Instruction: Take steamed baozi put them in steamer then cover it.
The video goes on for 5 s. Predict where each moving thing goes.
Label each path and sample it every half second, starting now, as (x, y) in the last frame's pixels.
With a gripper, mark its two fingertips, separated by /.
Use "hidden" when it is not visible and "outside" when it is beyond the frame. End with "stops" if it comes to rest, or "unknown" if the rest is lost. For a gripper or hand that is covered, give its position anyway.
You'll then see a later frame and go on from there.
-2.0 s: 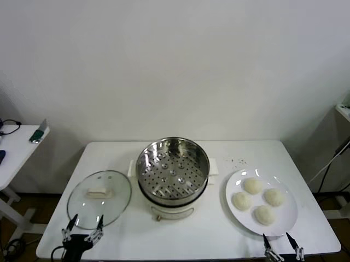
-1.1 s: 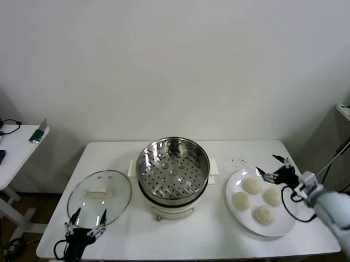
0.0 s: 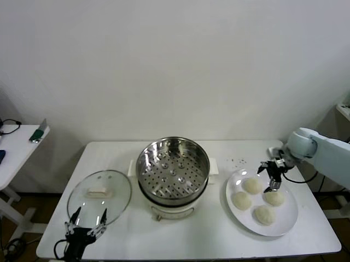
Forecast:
white baozi: (253, 186) (252, 185) (251, 185) (247, 172) (230, 161) (199, 154) (178, 152) (172, 155) stops
robot's left gripper: (80, 207)/(105, 208) (78, 208)/(104, 209) (79, 208)/(104, 209) (79, 207)/(104, 208) (78, 204)/(104, 205) (79, 200)/(104, 201) stops
robot's right gripper: (260, 175)/(266, 194) (255, 175)/(259, 193) (253, 178)/(256, 193) (250, 169)/(254, 183) (216, 133)/(226, 145) (183, 144)/(198, 151) (171, 150)/(185, 153) (166, 153)/(183, 157) (187, 134)/(205, 145) (240, 153)/(249, 173) (245, 184)/(249, 205)

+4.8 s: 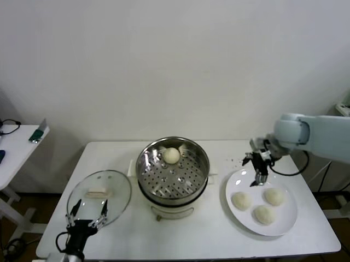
white baozi: (242, 201) (242, 201) (241, 200) (241, 198) (241, 172) (201, 139) (175, 154) (157, 166) (154, 170) stops
robot's right gripper: (246, 173)/(252, 194) (244, 188)/(248, 209) (244, 191)/(246, 210) (244, 191)/(246, 207) (240, 155)/(244, 170) (194, 132)/(198, 149) (167, 150)/(171, 166) (156, 159)/(160, 174) (155, 157)/(160, 177) (204, 144)/(212, 165) (252, 179)/(261, 201)

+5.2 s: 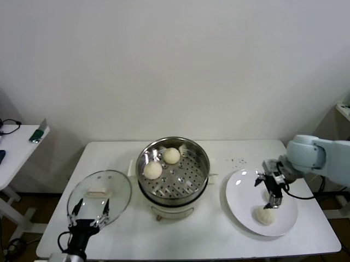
white baozi: (265, 214) (265, 214) (265, 212) (261, 203) (234, 159) (195, 160) (178, 179) (172, 188) stops
robot's right gripper: (259, 191)/(267, 213) (266, 202)/(272, 224) (265, 206)/(270, 226) (260, 197)/(266, 214) (228, 145)/(239, 162) (183, 154)/(202, 164) (170, 178)/(189, 182) (164, 186)/(184, 189) (172, 172)/(194, 179) (228, 144)/(244, 161) (270, 165)/(279, 184)

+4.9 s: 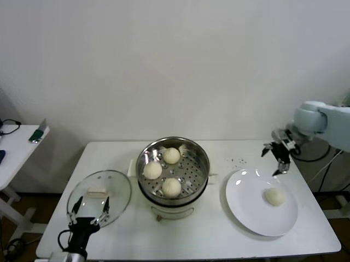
white baozi: (274, 197) (274, 197) (274, 197) (273, 193) (259, 165) (208, 142) (188, 162) (188, 165) (189, 167) stops
robot's left gripper: (81, 196)/(107, 196) (82, 199)/(108, 199) (82, 200)/(108, 200) (82, 199)/(108, 199) (84, 197)/(109, 198) (83, 194)/(109, 195) (81, 195)/(107, 195) (81, 195)/(106, 195) (80, 194)/(106, 194) (79, 192)/(105, 192) (79, 188)/(106, 188)
robot's right gripper: (266, 159)/(276, 179) (277, 179)/(284, 199) (275, 187)/(281, 207) (273, 188)/(278, 205) (255, 156)/(261, 173) (207, 135)/(213, 154) (188, 156)/(194, 173) (189, 161)/(195, 177) (186, 154)/(193, 173) (184, 126)/(182, 146) (221, 95)/(208, 110)

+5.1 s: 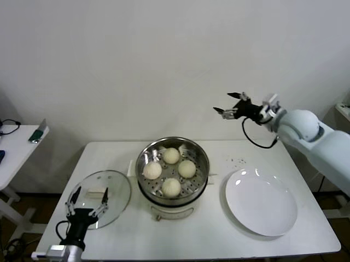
glass lid with cream handle: (99, 200) (99, 200) (99, 200) (99, 200) (99, 200) (99, 200) (98, 200) (97, 199) (82, 182) (81, 153) (124, 159)
robot's left gripper: (79, 187)/(106, 187) (77, 183)/(103, 186) (65, 183)/(91, 189) (69, 188)/(85, 198) (82, 192)/(91, 202) (89, 182)/(96, 192) (92, 180)/(96, 187) (93, 183)/(94, 184) (78, 169)/(78, 170) (66, 135)/(68, 137) (112, 135)/(113, 136)
robot's right gripper: (230, 95)/(215, 109) (267, 114)/(246, 122) (287, 184)/(265, 187) (285, 205)/(262, 206) (284, 212)/(261, 213) (284, 216)/(261, 216) (285, 216)/(261, 216) (284, 215)/(260, 215) (284, 216)/(260, 217) (284, 216)/(261, 216) (285, 212)/(262, 212)

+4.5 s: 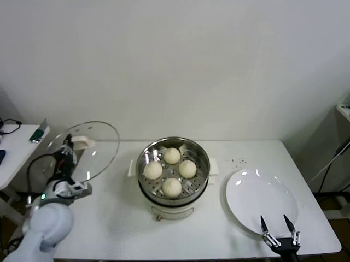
glass lid with cream handle: (81, 153) (124, 159) (167, 164) (180, 166) (174, 168) stops
robot's left gripper: (66, 135)/(68, 137) (112, 135)/(113, 136) (156, 143)/(157, 144) (172, 144)/(173, 146) (166, 146)/(166, 148) (169, 148)/(169, 151) (168, 147)/(171, 160) (147, 144)/(164, 159) (93, 165)/(117, 171) (79, 185)/(104, 186) (80, 191)/(104, 192)
robot's right gripper: (284, 216)/(261, 216) (285, 212)/(262, 212) (287, 209)/(264, 210) (290, 208)/(267, 208) (291, 209)/(268, 209) (291, 210)/(267, 209) (290, 209)/(266, 209) (291, 206)/(268, 205) (290, 206)/(266, 204) (288, 208)/(265, 206) (288, 209)/(265, 208)

